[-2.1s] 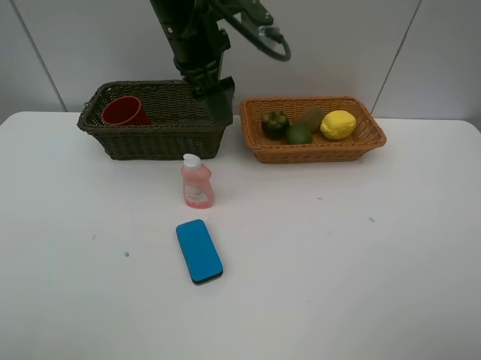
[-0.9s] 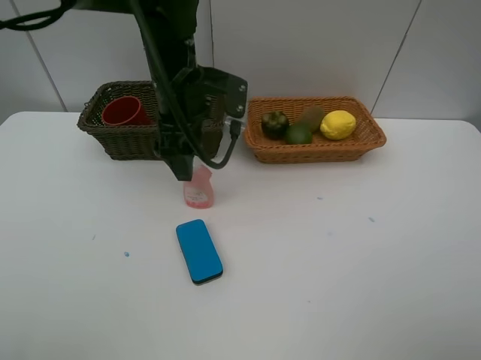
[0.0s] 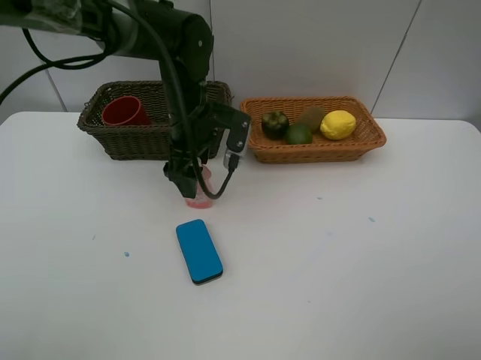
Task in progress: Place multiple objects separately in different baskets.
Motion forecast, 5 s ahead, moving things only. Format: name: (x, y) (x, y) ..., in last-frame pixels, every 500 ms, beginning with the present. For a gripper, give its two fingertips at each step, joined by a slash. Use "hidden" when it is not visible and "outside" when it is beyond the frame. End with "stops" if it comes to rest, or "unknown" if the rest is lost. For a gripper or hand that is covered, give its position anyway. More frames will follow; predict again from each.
pink bottle with white cap: (197, 182) (197, 182) (196, 182) (195, 182) (197, 153) (190, 110) (182, 67) (187, 92) (190, 112) (194, 112) (197, 111)
black robot gripper: (192, 176)/(189, 198) (192, 179)/(188, 198) (192, 183)/(188, 195) (192, 184)/(189, 194) (192, 154)/(187, 164) (185, 114)/(180, 123) (176, 74)/(171, 80) (184, 99)/(181, 107) (186, 118)/(185, 127) (190, 118)/(193, 127) (195, 116)/(200, 124)

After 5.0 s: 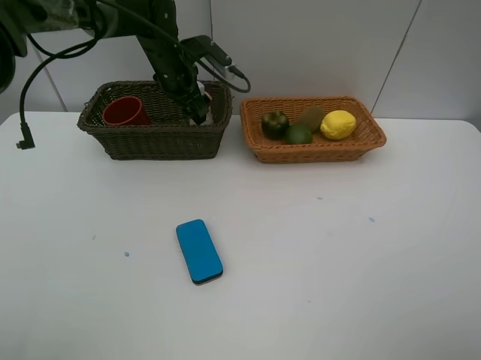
black robot gripper: (195, 116)/(200, 124) (192, 112)/(200, 125) (185, 100)/(193, 114) (169, 69)/(175, 79) (214, 58)/(231, 73) (195, 145)/(249, 152) (174, 203)/(235, 197) (162, 236)/(223, 222) (160, 244)/(217, 229) (162, 252)/(215, 234) (168, 260)/(220, 243)

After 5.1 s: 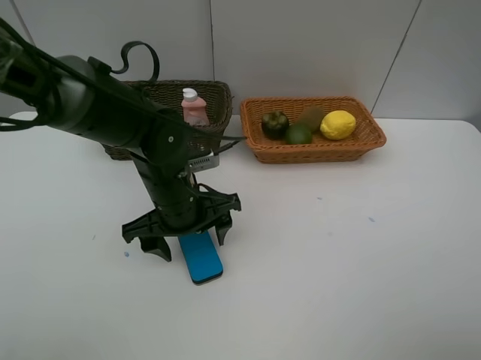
blue board eraser: (199, 251) (199, 251) (199, 251) (199, 251) (198, 250) (199, 247) (200, 228) (173, 154) (146, 79) (128, 57) (153, 78)
black robot gripper: (170, 262)/(221, 245) (171, 262)/(221, 247) (171, 262)/(220, 248) (172, 263)/(220, 250) (181, 258)/(216, 250) (182, 254)/(217, 246) (182, 236)/(218, 225) (156, 157)/(191, 153) (129, 79)/(165, 82) (112, 51)/(146, 56) (140, 74)/(168, 78)

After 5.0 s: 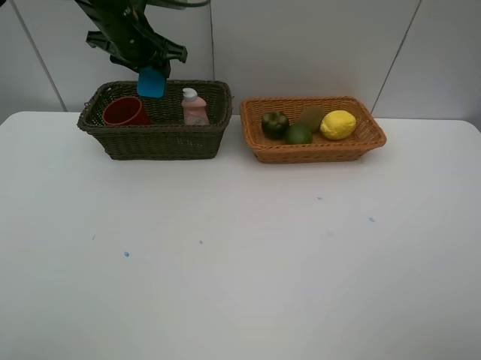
pink bottle with white cap: (195, 112) (195, 113) (197, 117) (199, 122) (201, 127) stops
blue board eraser: (153, 78) (163, 87) (169, 96) (175, 105) (181, 114) stops
black robot gripper: (140, 74)/(168, 78) (150, 82)/(178, 86) (150, 84)/(182, 88) (149, 86)/(186, 91) (148, 88)/(190, 93) (102, 35)/(154, 45) (44, 35)/(80, 47) (0, 64)/(9, 76) outside outside outside

